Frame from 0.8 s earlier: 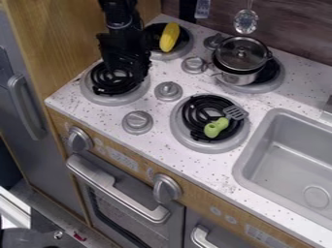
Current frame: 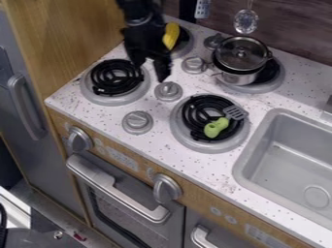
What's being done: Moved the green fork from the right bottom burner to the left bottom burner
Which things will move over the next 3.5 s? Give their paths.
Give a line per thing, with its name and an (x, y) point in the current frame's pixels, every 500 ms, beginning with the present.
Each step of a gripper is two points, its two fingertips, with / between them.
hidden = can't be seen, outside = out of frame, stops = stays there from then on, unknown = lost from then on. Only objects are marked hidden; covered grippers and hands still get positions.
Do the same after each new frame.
green-handled toy spatula: (226, 121) (226, 121) (226, 121) (225, 117) (219, 100) (181, 80) (133, 63) (119, 67)
black robot gripper: (136, 67)/(161, 82) (160, 91)/(185, 106) (183, 115)/(210, 130) (193, 124)/(219, 137) (195, 110)/(214, 121) (157, 92)/(174, 100) (109, 76)/(125, 83) (97, 80)/(113, 87)

